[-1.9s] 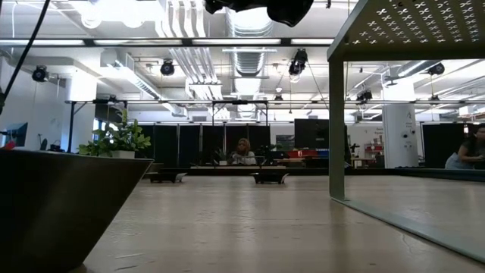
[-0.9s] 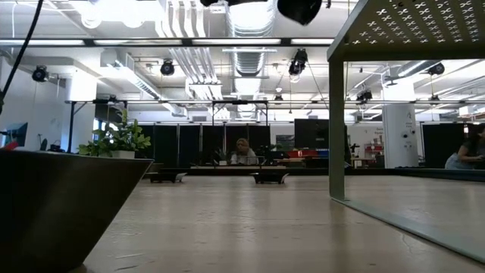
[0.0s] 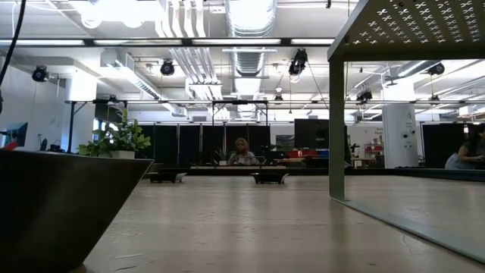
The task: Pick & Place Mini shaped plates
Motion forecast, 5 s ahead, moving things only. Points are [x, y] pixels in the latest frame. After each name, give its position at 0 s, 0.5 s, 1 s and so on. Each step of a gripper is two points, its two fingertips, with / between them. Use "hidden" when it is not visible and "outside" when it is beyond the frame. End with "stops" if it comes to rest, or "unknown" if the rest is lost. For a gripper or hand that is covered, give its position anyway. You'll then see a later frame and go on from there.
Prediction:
robot's left gripper: outside [243, 17]/[246, 12] [244, 8]/[244, 1] outside [236, 3]/outside [204, 50]/[206, 46] [162, 84]/[168, 84] [150, 124]/[157, 123] [146, 144]/[154, 144] [145, 158]/[152, 158] [146, 165]/[147, 165]
robot's right gripper: outside outside outside outside outside outside [327, 6]/[327, 6] outside outside stops

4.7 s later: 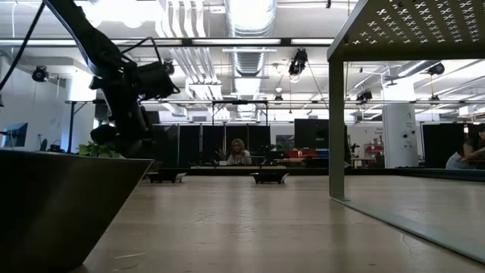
dark metallic mini bowl: [139, 171] [145, 168] [164, 147] [206, 122] [238, 134] [247, 157] [249, 162] [250, 170] stops
robot's left gripper: [143, 164]/[150, 164] [147, 164]/[147, 164] [172, 134]/[172, 134] [213, 104]/[213, 104] [250, 123]/[250, 123] [250, 150]/[250, 150] [250, 153]/[250, 153] [252, 147]/[255, 147] [239, 81]/[242, 81] [206, 46]/[209, 44] [185, 47]/[189, 45]
robot's right gripper: outside outside outside outside outside outside outside outside [306, 30]/[306, 30] [275, 74]/[275, 74] [266, 126]/[266, 126]

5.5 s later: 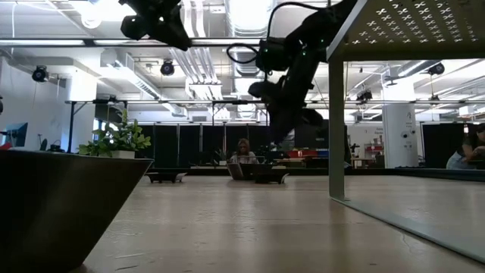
dark metallic mini bowl: [250, 171] [249, 171] [248, 171] [247, 171] [261, 106] [343, 23] hidden hidden hidden hidden hidden
robot's left gripper: [186, 45]/[189, 43] [186, 46]/[189, 43] [186, 45]/[189, 43] [186, 45]/[189, 43] [186, 45]/[189, 43] [187, 45]/[190, 43] [193, 39]/[195, 37] [193, 39]/[196, 37] [203, 27]/[204, 24] stops
robot's right gripper: [267, 149]/[271, 150] [264, 158]/[272, 160] [261, 171]/[267, 173] [264, 171]/[264, 171] [278, 109]/[278, 109] [361, 45]/[361, 45] outside outside outside outside outside

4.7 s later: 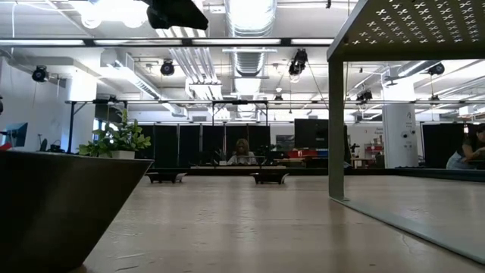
robot's left gripper: [204, 25]/[205, 22] [205, 25]/[205, 22] [204, 25]/[205, 22] [204, 25]/[205, 22] [204, 25]/[205, 22] [205, 25]/[205, 22] [205, 25]/[205, 22] [200, 31]/[201, 28] [168, 68]/[169, 66] [140, 104]/[141, 102] [145, 143]/[150, 140]

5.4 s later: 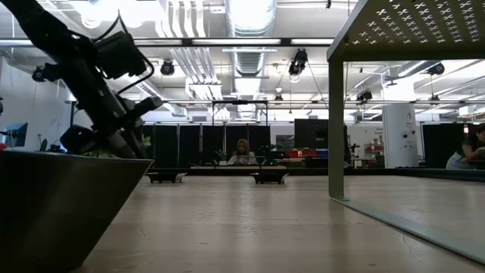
black square mini plate: [165, 177] [164, 177] [163, 176] [180, 158] [223, 95] [254, 70] [276, 50] [283, 38] stops
robot's left gripper: [139, 160]/[145, 157] [143, 163]/[148, 160] [146, 175]/[151, 172] [166, 156]/[167, 156] [212, 84]/[212, 84] [244, 70]/[244, 70] [262, 49]/[262, 49] [270, 36]/[270, 36] [269, 37]/[269, 37] [272, 32]/[272, 32] [272, 32]/[272, 32]
robot's right gripper: outside outside outside outside outside [343, 15]/[347, 18] [309, 25]/[312, 28] [292, 45]/[294, 46] [292, 45]/[294, 46] [289, 48]/[290, 48] [289, 47]/[289, 47]

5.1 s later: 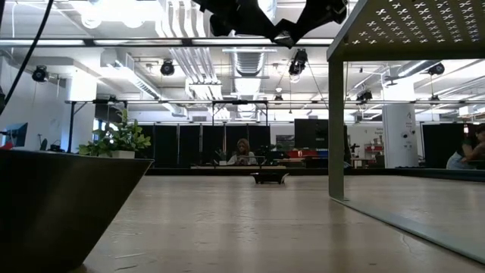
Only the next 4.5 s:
black square mini plate: [285, 34] [286, 34] [317, 7] hidden hidden hidden hidden hidden hidden hidden
robot's left gripper: [272, 32]/[272, 32] [268, 31]/[273, 26] [247, 7]/[251, 1] [230, 12]/[233, 6] [233, 7]/[233, 0] [232, 10]/[231, 5] [231, 11]/[230, 6] [231, 12]/[230, 6] [231, 12]/[230, 7] [226, 18]/[225, 13]
robot's right gripper: [289, 47]/[289, 47] [291, 48]/[291, 48] [304, 32]/[304, 32] outside outside [425, 16]/[425, 16] [421, 10]/[420, 19] outside/[433, 9] outside outside

